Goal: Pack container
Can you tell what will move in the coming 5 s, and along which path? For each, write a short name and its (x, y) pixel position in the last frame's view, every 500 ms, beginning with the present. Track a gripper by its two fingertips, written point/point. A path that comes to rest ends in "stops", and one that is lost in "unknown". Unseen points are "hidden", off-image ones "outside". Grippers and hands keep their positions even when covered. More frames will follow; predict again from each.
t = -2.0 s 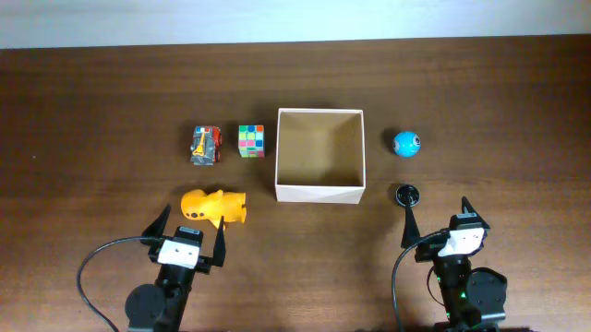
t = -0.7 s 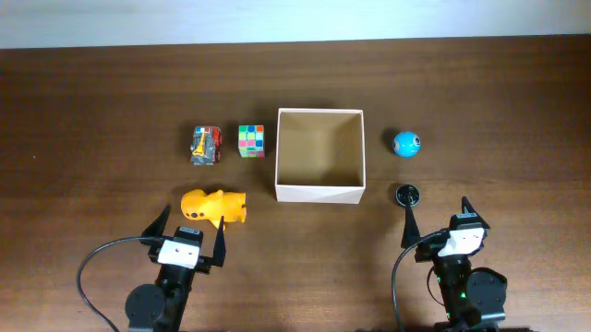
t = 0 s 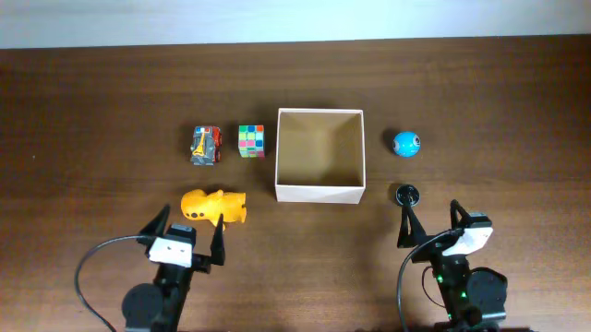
grey and red toy truck: (206, 145) (206, 145) (206, 145) (206, 145) (206, 145) (212, 135) (224, 115) (285, 122) (298, 142) (300, 148) (303, 148)
robot's left gripper: (166, 205)/(216, 214) (155, 162)/(207, 167) (153, 116)/(201, 117) (167, 127)/(210, 128) (185, 140)/(221, 143) (194, 148)/(216, 150) (217, 111)/(242, 116) (284, 112)/(310, 117) (285, 141)/(309, 145) (281, 140)/(311, 145) (287, 116)/(311, 120)
robot's right gripper: (406, 204)/(448, 203) (412, 192)/(459, 194) (418, 163)/(464, 173) (458, 181)/(498, 207) stops

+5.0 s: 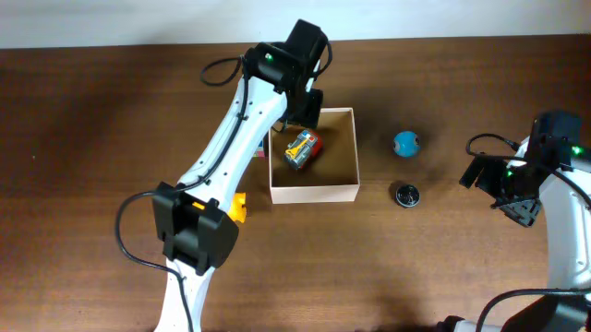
grey and red toy truck: (303, 148) (303, 148) hidden hidden hidden hidden (290, 142) (298, 144) stops
robot's left gripper: (287, 116)/(311, 120) (328, 152)/(336, 157) (317, 154)/(322, 157) (297, 146)/(307, 150) (295, 149)/(307, 153) (246, 92)/(270, 94) (252, 121)/(260, 122) (273, 129)/(277, 129) (265, 127)/(284, 130) (223, 99)/(256, 99) (232, 131)/(262, 131)

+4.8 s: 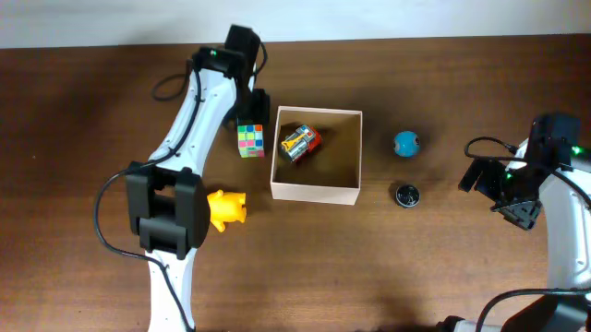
multicoloured puzzle cube: (251, 141) (250, 141) (252, 128) (256, 109) (343, 136) (342, 140) stops
yellow toy animal: (213, 207) (213, 207) (213, 207) (213, 207) (213, 207) (213, 207) (213, 207) (213, 207) (213, 207) (213, 209) (217, 182)
robot's left gripper: (229, 119)/(260, 119) (234, 137)/(263, 137) (236, 142)/(258, 143) (292, 93)/(319, 100) (332, 127)/(356, 133) (330, 126)/(357, 133) (255, 113)/(289, 117) (185, 112)/(222, 110) (184, 181)/(220, 180) (211, 214)/(237, 213) (222, 208)/(223, 208)

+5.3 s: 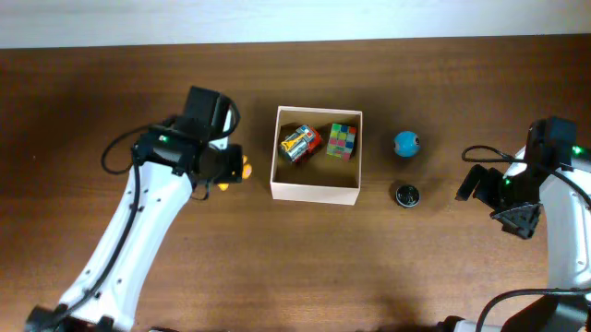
yellow toy animal: (219, 167) (269, 169) (318, 171) (325, 171) stops
blue ball: (406, 144) (406, 144) (406, 144) (406, 144) (406, 144) (406, 144) (406, 144) (389, 136) (357, 121) (337, 125) (330, 143)
robot's left gripper: (222, 172)/(224, 172) (317, 141)/(319, 141) (318, 163)/(348, 166) (328, 127)/(370, 136) (308, 110)/(351, 128) (137, 114)/(188, 108) stops
robot's right gripper: (458, 197)/(499, 225) (458, 198)/(498, 226) (457, 199)/(498, 226) (457, 200)/(498, 228) (441, 169)/(481, 189) (402, 133)/(444, 140) (395, 139)/(432, 145) (400, 142)/(414, 144) (355, 118)/(367, 117) (330, 123)/(346, 121) (314, 133)/(342, 127)

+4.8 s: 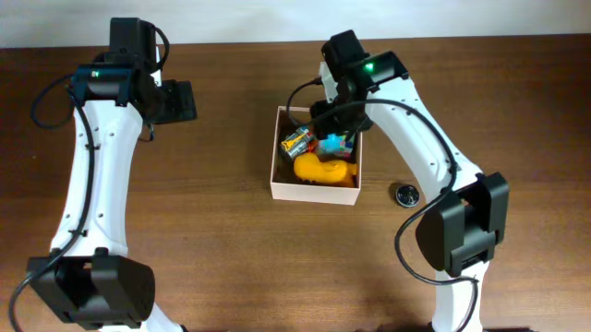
blue ball: (331, 140) (326, 148) (326, 148) (326, 148) (326, 148) (326, 148) (326, 148) (326, 148) hidden (322, 149) (322, 149)
small black round cap: (407, 196) (407, 196) (407, 196) (407, 196) (407, 196) (411, 197) (415, 197) hidden (288, 177) stops
robot's right gripper: (315, 133)/(341, 127) (376, 119)/(408, 119) (392, 142)/(428, 146) (390, 178)/(426, 184) (391, 194)/(422, 199) (399, 195)/(419, 198) (404, 168)/(422, 171) (307, 150)/(329, 145) (295, 150)/(340, 136) (348, 125)/(405, 111) (500, 171)/(577, 178)

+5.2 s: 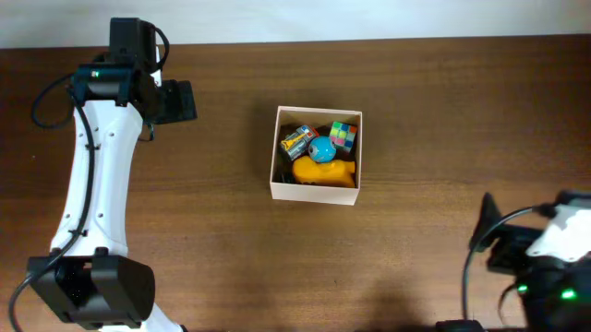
robot's left gripper: (133, 115)/(183, 108) (133, 115)/(183, 108) (133, 115)/(183, 108) (133, 115)/(183, 108) (132, 115)/(182, 108) (88, 115)/(148, 102) (121, 214)/(174, 205) (141, 230)/(190, 224) stops
robot's right gripper: (485, 194)/(552, 203) (431, 230)/(482, 234) (424, 235)/(472, 239) (420, 242)/(466, 246) stops

